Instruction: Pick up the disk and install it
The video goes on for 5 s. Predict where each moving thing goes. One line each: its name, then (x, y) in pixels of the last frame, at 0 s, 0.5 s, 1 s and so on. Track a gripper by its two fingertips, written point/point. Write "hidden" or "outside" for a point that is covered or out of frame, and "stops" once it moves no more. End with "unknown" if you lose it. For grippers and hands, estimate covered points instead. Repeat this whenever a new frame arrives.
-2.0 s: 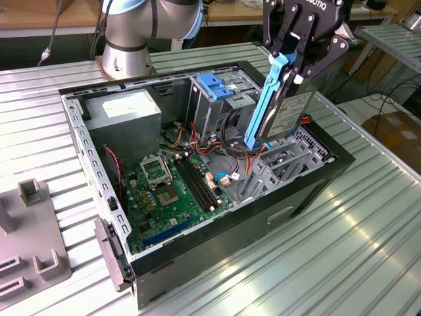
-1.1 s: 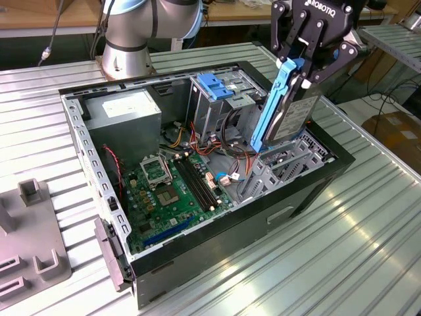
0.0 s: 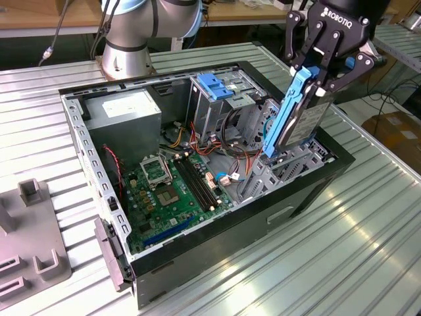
hard disk in blue caddy: (308, 111) (308, 111) (308, 111) (308, 111) (309, 111) (309, 112) (309, 114) (308, 116) (307, 118) (306, 121) (304, 123)
gripper: (296, 93)/(309, 104) (296, 93)/(309, 104) (296, 93)/(309, 104) (296, 93)/(309, 104) (298, 93)/(311, 104) (298, 94)/(311, 104) (297, 97)/(309, 107) (296, 99)/(308, 110) (295, 101)/(307, 112) (295, 103)/(306, 114) (294, 105)/(306, 116)

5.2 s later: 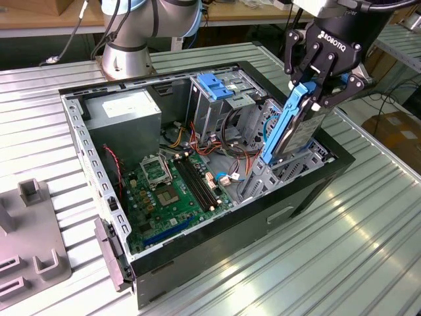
hard disk in blue caddy: (304, 124) (303, 126) (301, 128) (300, 130) (298, 133) (295, 137) (292, 141) (289, 145) (287, 149) (284, 153) (282, 155)
gripper: (293, 105)/(305, 116) (292, 107)/(304, 118) (291, 109)/(303, 120) (290, 112)/(302, 123) (289, 115)/(300, 126) (286, 120)/(297, 131) (284, 124)/(295, 135) (282, 128)/(293, 139) (280, 133)/(290, 144) (277, 138)/(287, 149) (277, 139)/(287, 149)

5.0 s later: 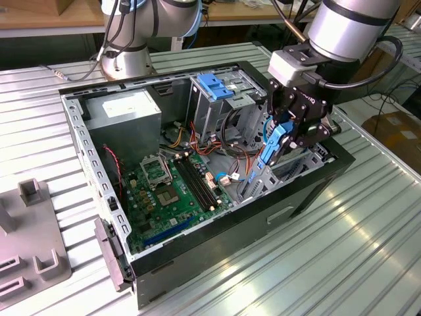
hard disk in blue caddy: (282, 155) (278, 163) (273, 171) stops
gripper: (277, 139)/(287, 149) (276, 137)/(288, 150) (277, 139)/(287, 149) (282, 144)/(282, 144) (282, 144)/(282, 144) (282, 144)/(282, 144) (283, 144)/(283, 144) (286, 142)/(286, 142) (291, 140)/(291, 140) (294, 139)/(294, 139) (297, 138)/(297, 138)

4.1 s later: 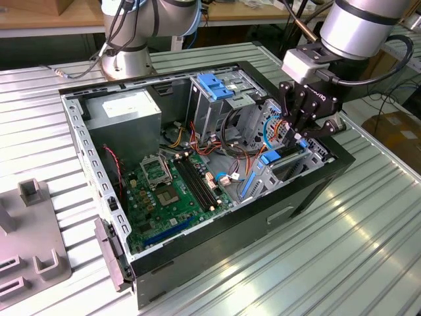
gripper: (292, 140)/(292, 140) (294, 139)/(295, 139) (298, 137)/(298, 138) (303, 135)/(303, 135) (307, 133)/(307, 134) (309, 132)/(309, 133) (311, 129)/(311, 129) (312, 128)/(312, 129) (312, 128)/(312, 128) (312, 128)/(312, 128) (314, 124)/(314, 125)

